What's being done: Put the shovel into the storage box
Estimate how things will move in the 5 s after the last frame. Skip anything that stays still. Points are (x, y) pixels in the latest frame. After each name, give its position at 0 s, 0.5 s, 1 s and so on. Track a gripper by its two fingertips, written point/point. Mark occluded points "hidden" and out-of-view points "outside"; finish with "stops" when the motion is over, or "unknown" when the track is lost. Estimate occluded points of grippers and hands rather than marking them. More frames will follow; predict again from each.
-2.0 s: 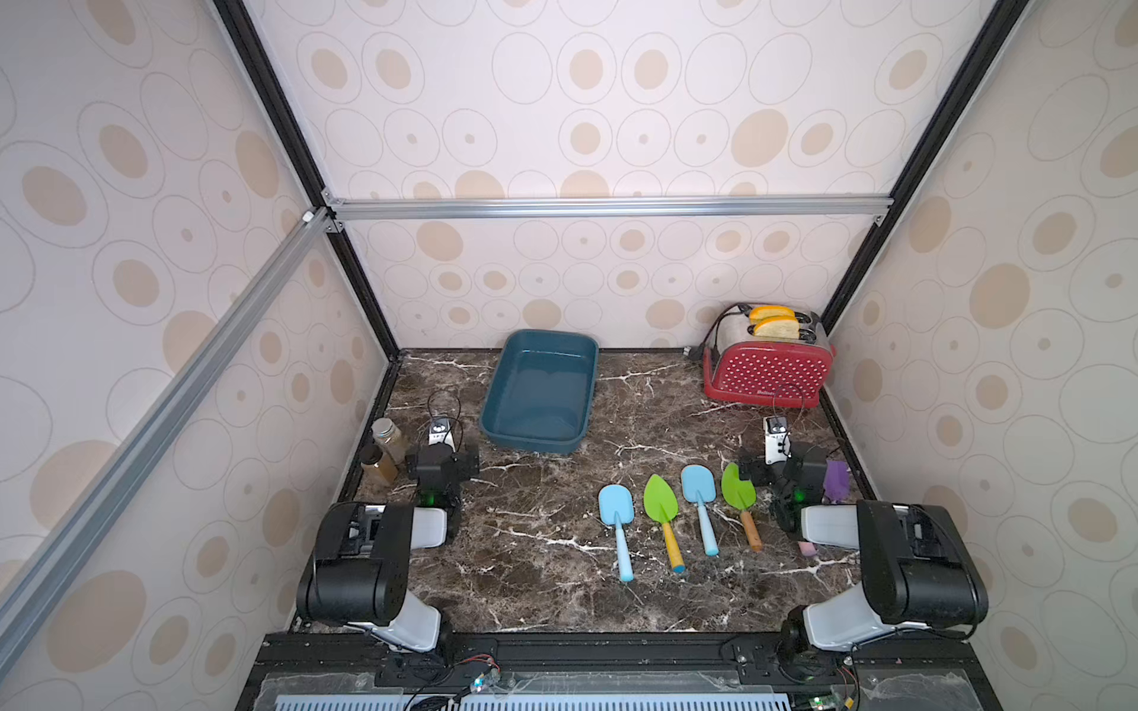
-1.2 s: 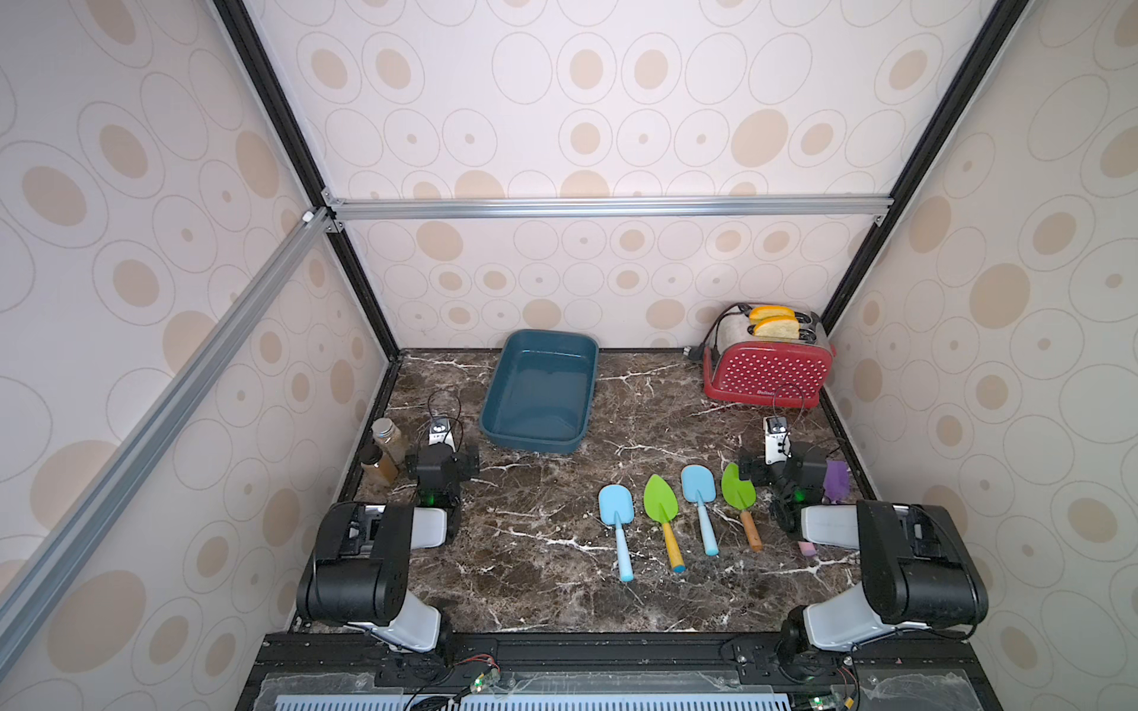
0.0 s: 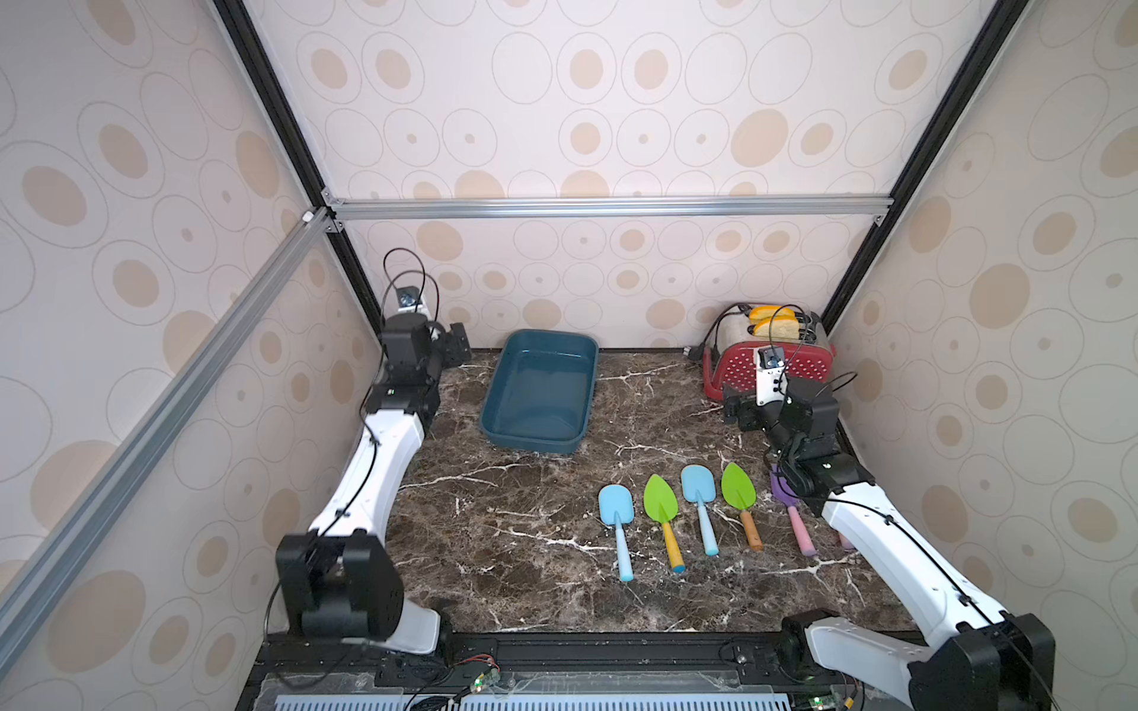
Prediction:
teal storage box: (541, 391) (541, 391) (541, 391) (550, 390) (552, 406) (551, 417) stops
light blue shovel: (619, 528) (619, 528) (619, 528) (619, 528) (619, 528) (619, 528) (619, 528) (617, 529) (614, 530) (614, 527) (611, 485)
robot's left gripper: (416, 335)/(459, 328) (474, 395)/(501, 392) (491, 398)/(507, 397) (503, 408)/(506, 408) (501, 427)/(505, 426) (495, 444)/(505, 444) (483, 402)/(503, 401) (480, 415)/(504, 412) (480, 413)/(504, 409) (493, 415)/(518, 411) (540, 430)/(560, 426)
robot's right gripper: (722, 384)/(769, 378) (706, 429)/(750, 420) (709, 436)/(753, 428) (712, 438)/(758, 430) (712, 438)/(759, 431) (706, 442)/(751, 433) (647, 499)/(681, 481) (620, 562)/(650, 544) (616, 563)/(636, 551) (636, 569)/(645, 563) (630, 512)/(638, 505)

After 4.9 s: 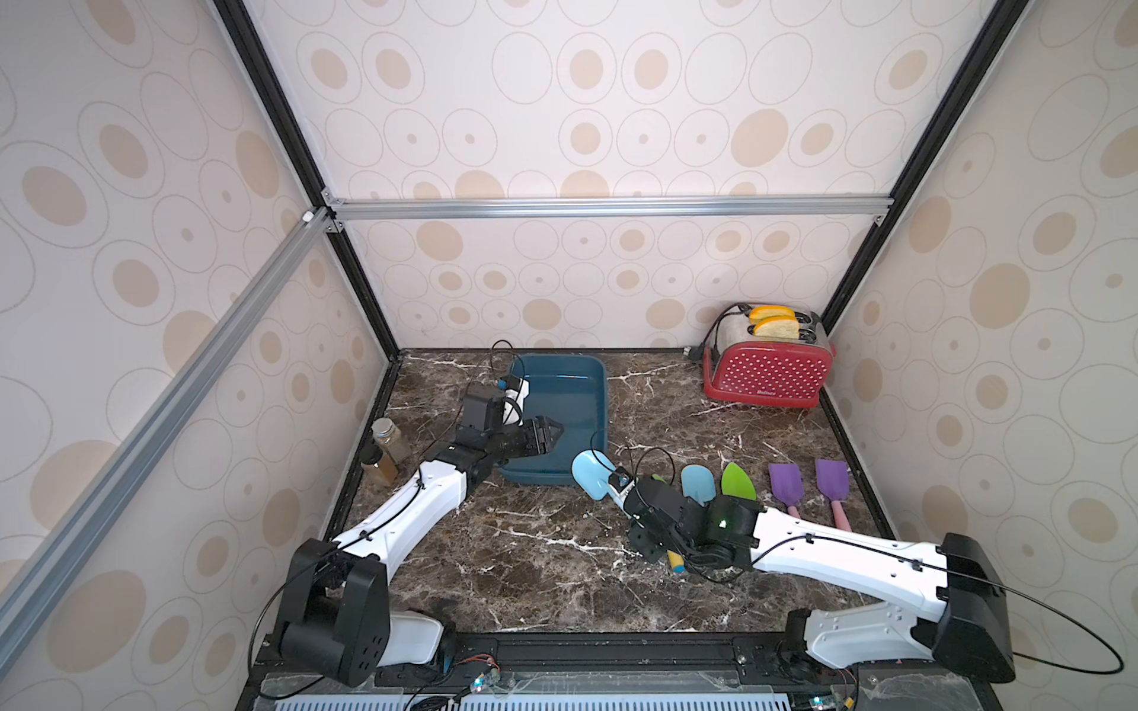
light blue shovel: (612, 492) (606, 457) (587, 448) (585, 448) (583, 393) (561, 422) (575, 431) (578, 437) stops
robot's left gripper: (539, 431)/(561, 428) (543, 421)/(559, 415) (554, 422)/(563, 418) (560, 421)/(561, 421) (560, 357)/(561, 357) (551, 395)/(553, 394) (571, 408)/(573, 408) (569, 417)/(578, 415) (559, 381)/(575, 381) (535, 388)/(556, 389) (531, 394)/(555, 394)
robot's right gripper: (630, 524)/(639, 517) (625, 485)/(634, 477) (602, 473)/(610, 465) (596, 476)/(615, 458) (647, 457)/(677, 438) (692, 494)/(723, 481) (683, 522)/(713, 510) (674, 528)/(703, 515) (668, 530)/(697, 518) (658, 541)/(684, 529) (664, 552)/(675, 547)

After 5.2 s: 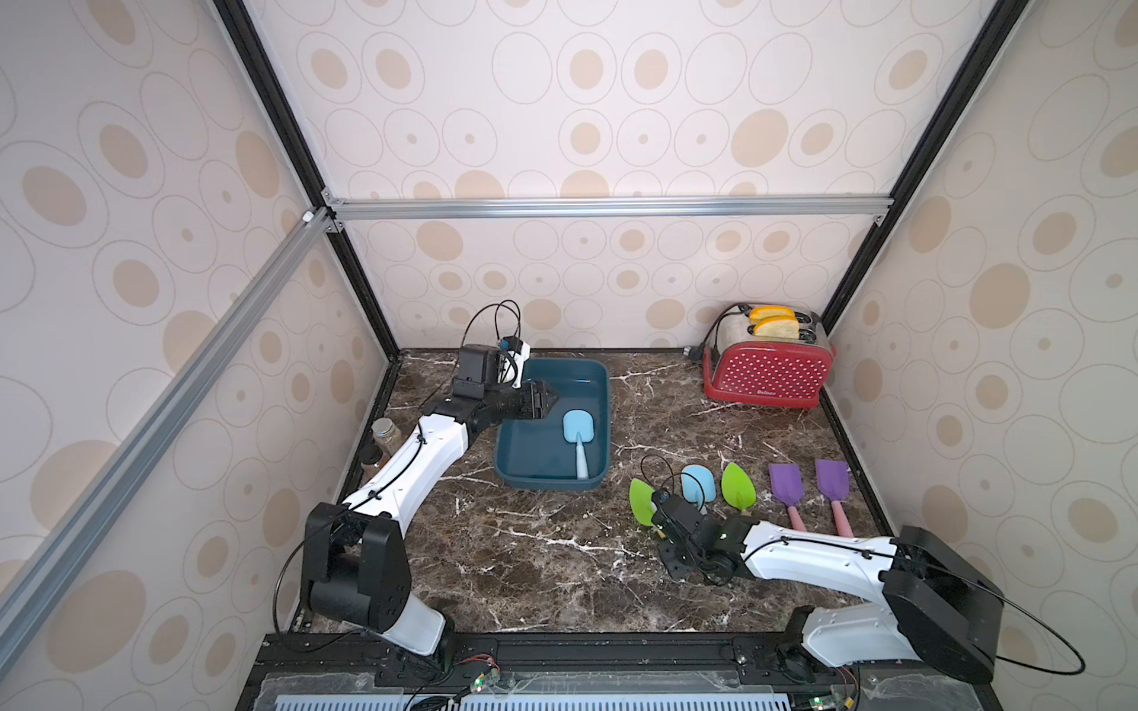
green shovel with yellow handle: (654, 523) (645, 478) (622, 459) (617, 448) (616, 445) (596, 428) (571, 426) (551, 427) (551, 437) stops
robot's left gripper: (535, 397)/(558, 396) (562, 416)/(584, 415) (584, 424)/(603, 424) (597, 423)/(600, 423) (600, 423)/(600, 423) (570, 394)/(570, 394) (548, 395)/(548, 395) (546, 403)/(547, 404) (543, 418)/(548, 418) (539, 411)/(551, 411) (551, 379)/(568, 382)
robot's right gripper: (665, 552)/(674, 549) (657, 509)/(666, 504) (637, 482)/(645, 476) (631, 473)/(639, 467) (620, 471)/(647, 452) (668, 489)/(699, 473) (699, 518)/(733, 507) (702, 529)/(735, 520) (702, 529)/(735, 520) (704, 528)/(737, 521) (697, 531)/(724, 528)

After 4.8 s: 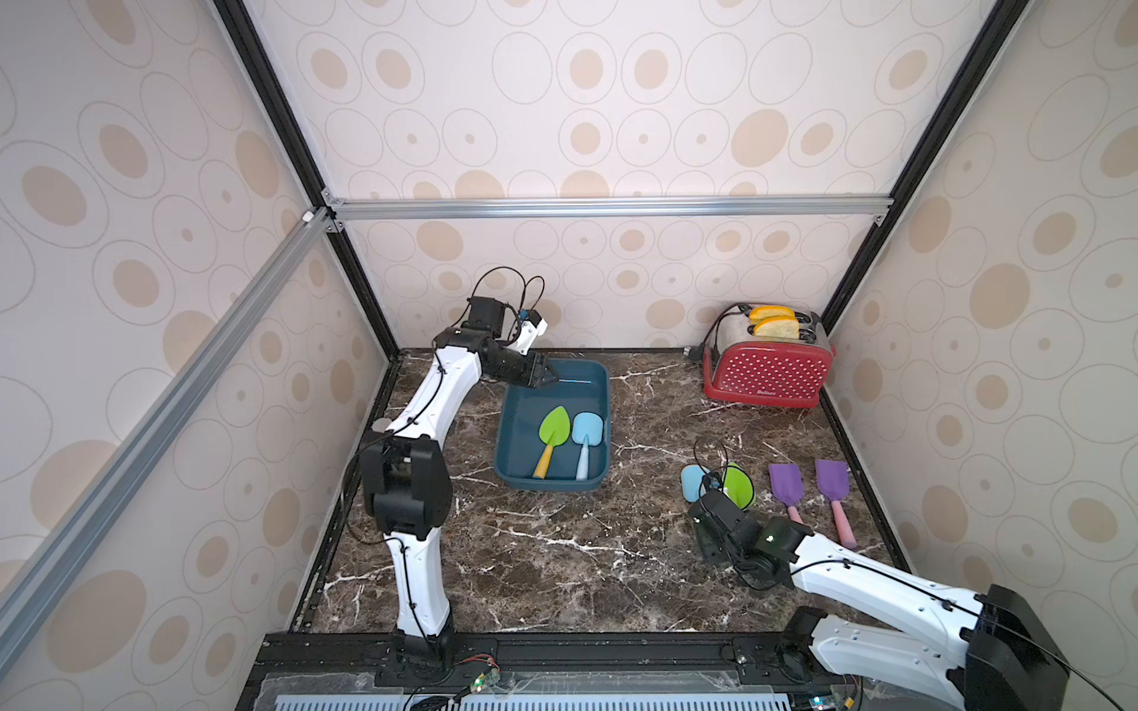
light blue shovel: (702, 505) (702, 505) (695, 505) (671, 462) (631, 439) (615, 438) (615, 432) (614, 435) (611, 438) (609, 438) (602, 425)
robot's left gripper: (543, 377)/(558, 379) (555, 406)/(572, 408) (557, 400)/(575, 402) (572, 423)/(589, 422) (587, 423)/(602, 421) (583, 425)/(598, 423) (578, 429)/(595, 427) (579, 425)/(596, 424) (585, 421)/(597, 419) (594, 411)/(596, 410) (593, 414)/(595, 414)
robot's right gripper: (702, 532)/(732, 528) (692, 537)/(716, 534) (693, 537)/(703, 536) (678, 502)/(689, 499) (636, 469)/(645, 464) (627, 468)/(636, 463) (630, 463)/(640, 458) (630, 463)/(639, 458) (625, 467)/(634, 461) (623, 468)/(632, 462) (624, 465)/(646, 450)

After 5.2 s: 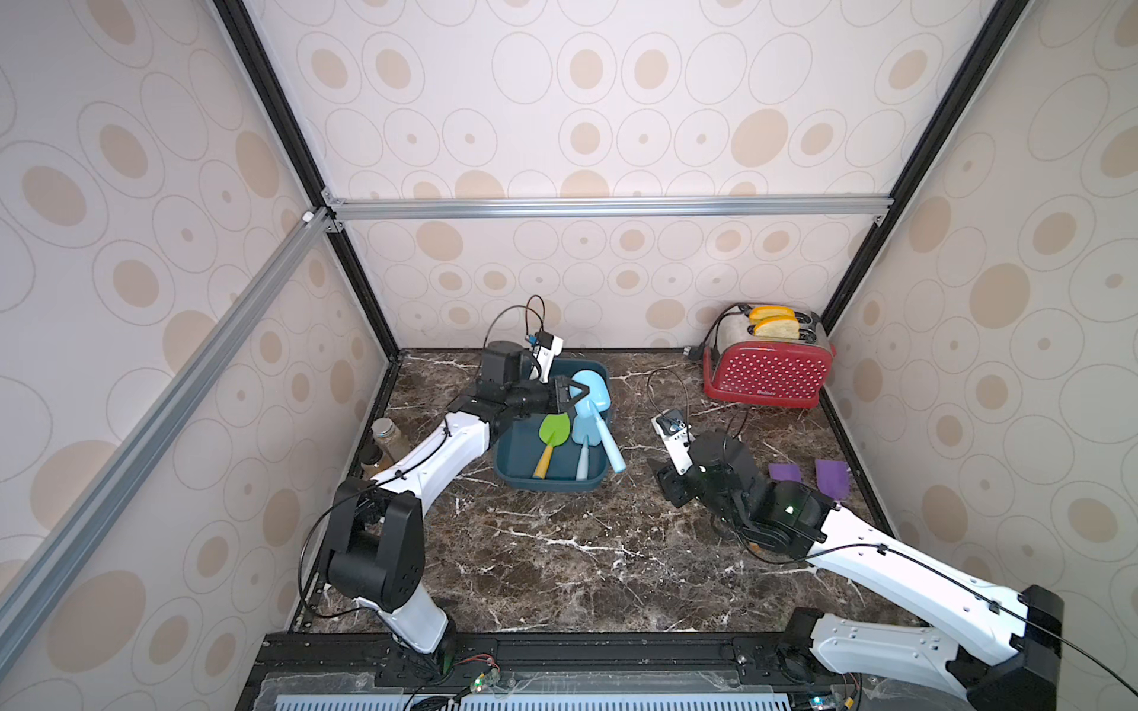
light blue shovel: (597, 416) (560, 412) (553, 432) stops
robot's left gripper: (583, 389)/(585, 389) (553, 387)/(555, 387) (551, 409)/(553, 409) (554, 419)/(555, 419) (549, 421)/(558, 421) (540, 409)/(553, 410) (530, 387)/(547, 389) (525, 370)/(545, 372) (530, 383)/(550, 383) stops
robot's right gripper: (647, 460)/(673, 445) (670, 481)/(699, 466) (676, 491)/(705, 477) (681, 488)/(711, 476) (689, 491)/(721, 482) (690, 491)/(723, 481) (687, 484)/(721, 473) (683, 479)/(717, 469) (717, 474)/(752, 473) (722, 498)/(753, 504) (726, 518)/(754, 528)

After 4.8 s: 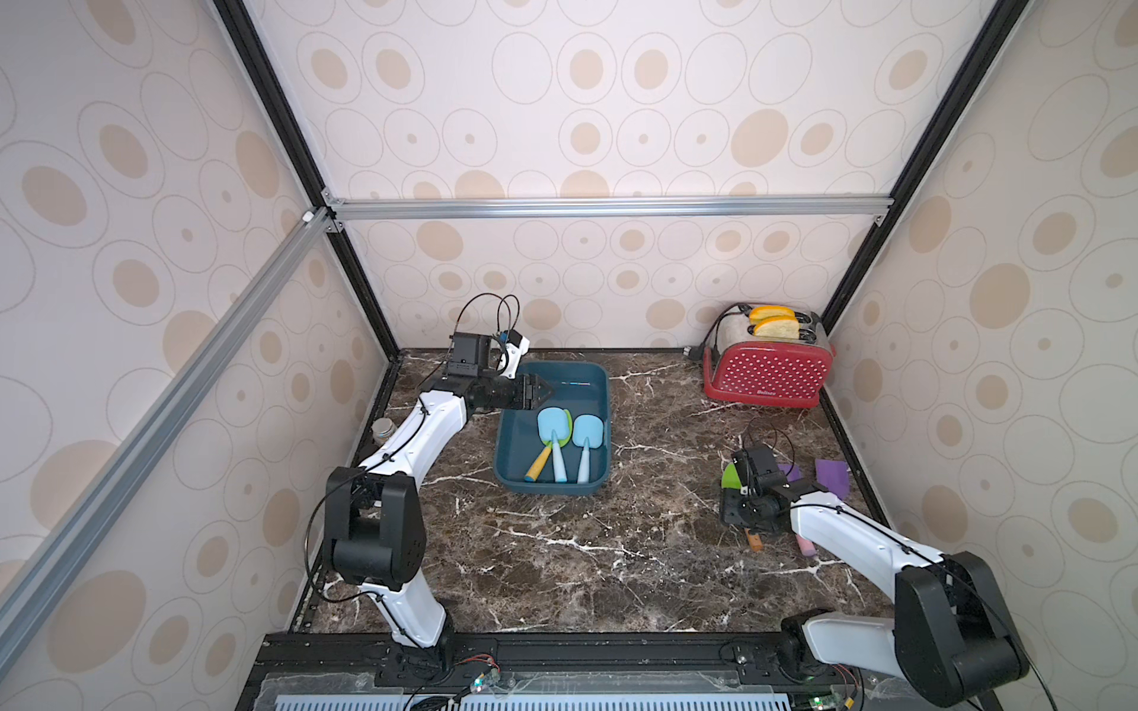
green shovel with wooden handle: (742, 503) (742, 503) (742, 503) (710, 469) (670, 435) (620, 414) (611, 411) (607, 411) (565, 400) (565, 427) (574, 439)
robot's left gripper: (533, 391)/(553, 392) (533, 394)/(553, 394) (540, 395)/(559, 394) (548, 396)/(566, 394) (583, 408)/(599, 406) (586, 399)/(600, 396) (594, 397)/(595, 397) (592, 397)/(592, 397) (548, 372)/(548, 372) (562, 410)/(563, 410) (573, 426)/(575, 426)
robot's right gripper: (722, 510)/(751, 518) (729, 528)/(753, 537) (731, 531)/(740, 535) (719, 527)/(728, 530) (667, 458)/(676, 457) (626, 446)/(635, 443) (618, 446)/(626, 443) (613, 444)/(639, 431) (695, 465)/(733, 456) (720, 487)/(760, 484) (722, 488)/(762, 486)

